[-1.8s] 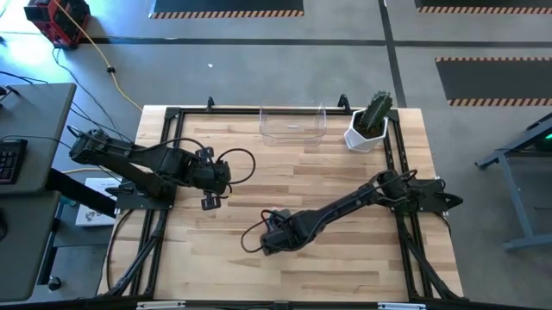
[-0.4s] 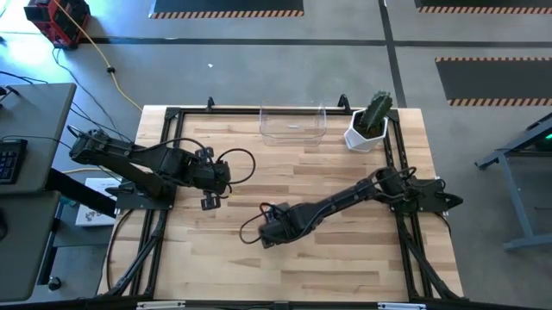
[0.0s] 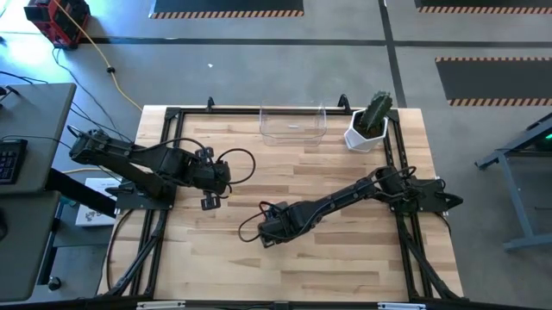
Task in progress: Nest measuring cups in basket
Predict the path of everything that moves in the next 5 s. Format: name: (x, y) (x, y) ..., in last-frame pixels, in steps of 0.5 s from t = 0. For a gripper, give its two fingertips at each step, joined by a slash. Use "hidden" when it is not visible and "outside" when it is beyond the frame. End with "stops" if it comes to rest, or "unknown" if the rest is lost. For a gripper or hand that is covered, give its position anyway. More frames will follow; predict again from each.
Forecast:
stack of colorful measuring cups: (275, 219) (275, 219) hidden hidden hidden hidden (280, 133) (283, 101) (284, 112) (290, 119) (292, 121)
robot's left gripper: (221, 177)/(221, 182) (221, 177)/(221, 182) (221, 177)/(221, 182) (221, 177)/(221, 182) (221, 177)/(221, 182) (221, 177)/(221, 182) (221, 177)/(221, 182) (221, 168)/(222, 173) (229, 145)/(231, 149) (225, 132)/(227, 136) (224, 131)/(226, 135)
robot's right gripper: (279, 236)/(286, 234) (279, 235)/(285, 232) (278, 226)/(284, 224) (277, 213)/(283, 210) (276, 202)/(281, 198) (277, 181)/(282, 178) (282, 150)/(288, 147) (287, 118)/(293, 115) (291, 126)/(296, 122) (296, 132)/(301, 128) (298, 133)/(303, 128)

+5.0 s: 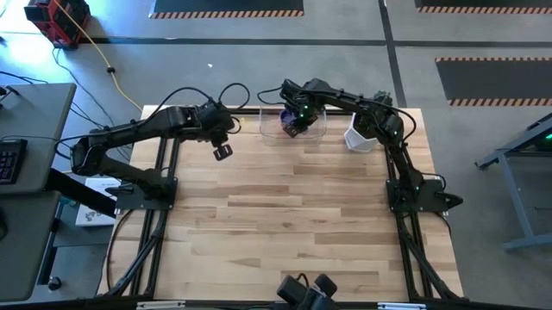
robot's left gripper: (224, 131)/(226, 135) (224, 131)/(226, 135) (228, 138)/(229, 142) (228, 141)/(230, 145) (216, 137)/(217, 141) (210, 141)/(211, 145) (214, 150)/(215, 153) (217, 155)/(217, 159) stops
robot's right gripper: (298, 133)/(303, 128) (298, 133)/(304, 128) (296, 129)/(305, 123) (282, 122)/(290, 114) (273, 132)/(278, 123) (281, 136)/(286, 128) (306, 138)/(310, 131) (332, 142)/(334, 135) (332, 167)/(332, 159) (332, 178)/(332, 171) (333, 188)/(333, 180)

